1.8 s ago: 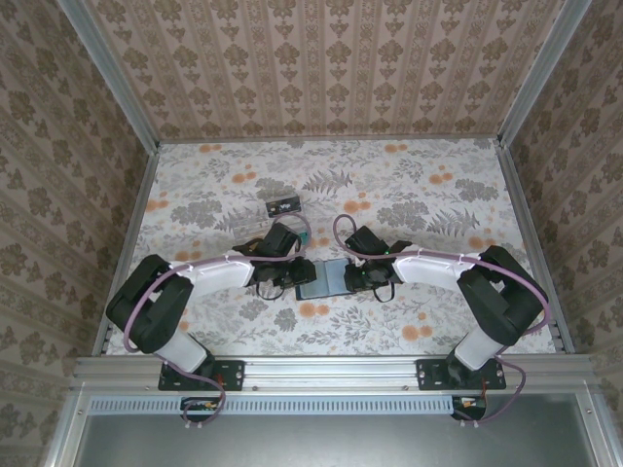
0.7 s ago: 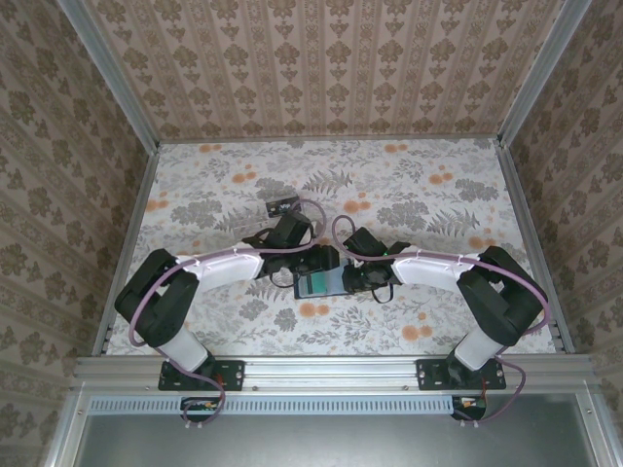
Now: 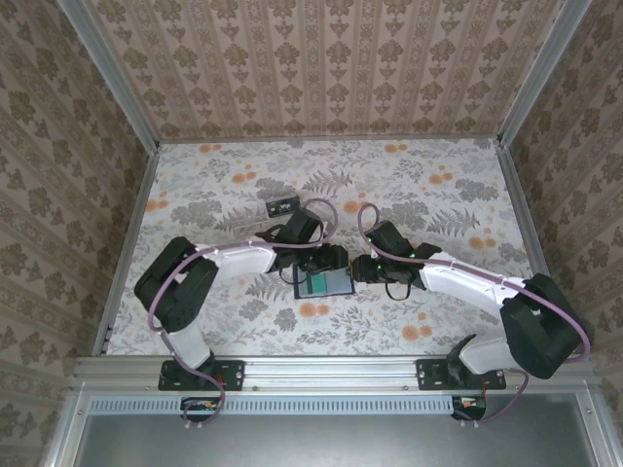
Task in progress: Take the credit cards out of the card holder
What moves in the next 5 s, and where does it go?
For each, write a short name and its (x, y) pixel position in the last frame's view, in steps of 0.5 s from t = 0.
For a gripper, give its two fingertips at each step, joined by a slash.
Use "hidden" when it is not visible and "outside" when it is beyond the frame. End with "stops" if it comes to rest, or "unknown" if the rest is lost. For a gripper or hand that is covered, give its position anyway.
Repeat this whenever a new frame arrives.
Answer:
teal credit card: (316, 278) (316, 278) (316, 278) (316, 278) (315, 276) (322, 275) (328, 273) (333, 268) (332, 250) (332, 232) (326, 223)
robot's left gripper: (334, 267)/(347, 264) (308, 271)/(311, 270) (303, 282)/(304, 282) (302, 283)/(303, 283) (302, 283)/(302, 283) (302, 282)/(302, 282) (302, 282)/(302, 282) (301, 282)/(301, 282) (296, 267)/(307, 263) (309, 231)/(315, 225) (314, 224)/(316, 221)
robot's right gripper: (356, 271)/(368, 271) (338, 269)/(345, 269) (323, 277)/(329, 278) (322, 279)/(328, 280) (326, 278)/(326, 279) (330, 276)/(334, 277) (326, 276)/(329, 277) (343, 267)/(343, 267) (350, 260)/(350, 260) (338, 232)/(338, 232) (332, 224)/(332, 224)

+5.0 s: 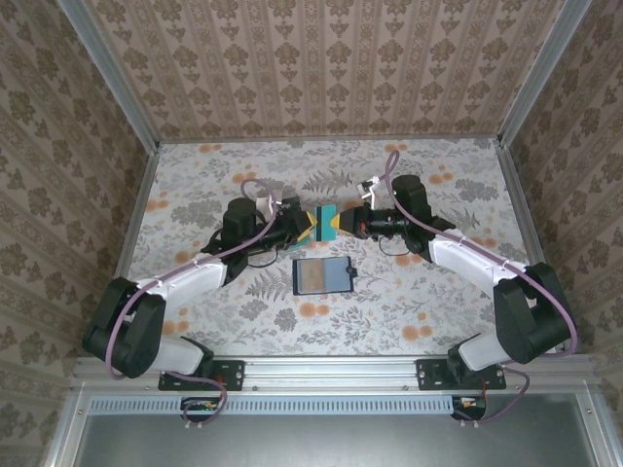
teal credit card: (326, 223) (319, 224) (311, 226) (300, 230) hidden hidden (296, 239) stops
robot's left gripper: (314, 224)/(316, 221) (316, 219)/(316, 219) (303, 222)/(303, 222) (282, 228)/(282, 228) (289, 234)/(289, 234) (295, 239)/(295, 239) (294, 236)/(294, 236) (290, 232)/(293, 239) (282, 220)/(290, 232) (269, 214)/(285, 219) (277, 260)/(288, 257)
robot's right gripper: (332, 224)/(332, 224) (332, 223)/(333, 224) (333, 224)/(350, 234) (343, 226)/(365, 232) (349, 222)/(372, 228) (353, 226)/(377, 233) (354, 228)/(377, 235) (354, 230)/(378, 236) (355, 231)/(376, 236) (344, 265)/(357, 265) (348, 284)/(356, 283)

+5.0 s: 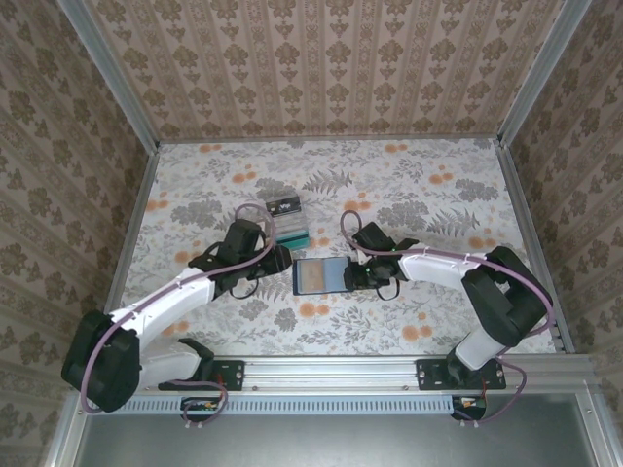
robot's left gripper: (278, 260)/(288, 257) (295, 272)/(302, 269) (294, 279)/(301, 276) (297, 279)/(303, 276) (302, 278)/(310, 274) (305, 275)/(321, 269) (297, 277)/(315, 272) (289, 271)/(293, 269) (292, 276)/(295, 275) stops
robot's right gripper: (348, 284)/(356, 283) (347, 285)/(352, 285) (347, 285)/(352, 285) (347, 285)/(352, 285) (347, 285)/(352, 285) (346, 285)/(352, 285) (347, 282)/(358, 281) (332, 269)/(338, 269) (319, 277)/(323, 278) (316, 277)/(319, 278) (323, 275)/(323, 276)

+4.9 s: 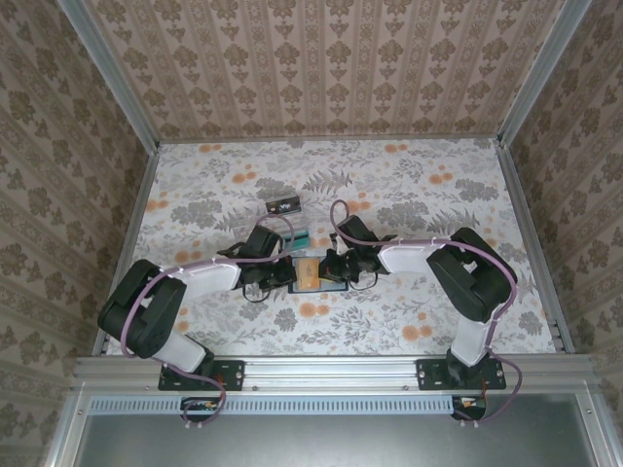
orange credit card: (309, 273) (317, 273) (323, 272) (322, 272) (321, 272) (323, 272) (325, 273) stops
robot's left gripper: (293, 278)/(293, 278) (292, 278)/(292, 278) (285, 281)/(288, 280) (299, 280)/(301, 280) (304, 280)/(305, 280) (300, 276)/(301, 276) (308, 274)/(309, 274) (309, 277)/(310, 277) stops
robot's right gripper: (320, 276)/(320, 276) (328, 275)/(328, 275) (333, 274)/(333, 274) (329, 273)/(333, 275) (321, 272)/(328, 274) (326, 272)/(333, 274) (327, 272)/(334, 274) (328, 272)/(336, 274) (330, 272)/(339, 273) (332, 271)/(340, 272) (337, 278)/(346, 279)

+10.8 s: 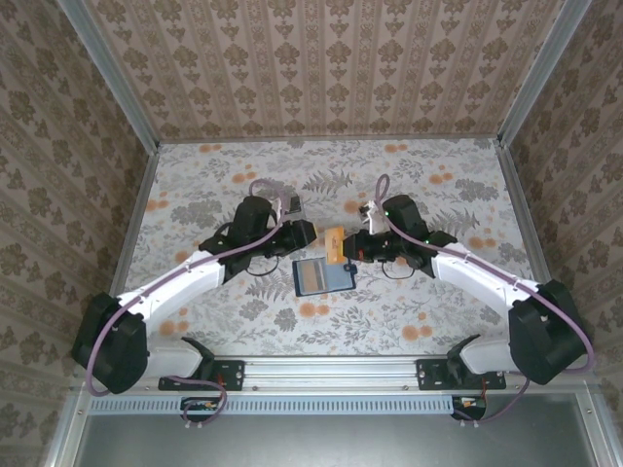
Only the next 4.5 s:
orange credit card: (335, 245) (328, 237) (329, 235) (329, 232) (306, 230) (269, 237) (262, 244) hidden hidden hidden
robot's left gripper: (308, 238)/(317, 233) (319, 230)/(324, 227) (314, 231)/(318, 228) (320, 228)/(320, 228) (299, 224)/(299, 224) (259, 232)/(259, 232) (262, 243)/(262, 243) (262, 246)/(262, 246) (259, 246)/(260, 247) (256, 239)/(259, 246)
robot's right gripper: (339, 251)/(340, 251) (333, 243)/(333, 243) (334, 241)/(334, 241) (333, 238)/(334, 239) (333, 242)/(348, 248) (338, 241)/(358, 243) stops

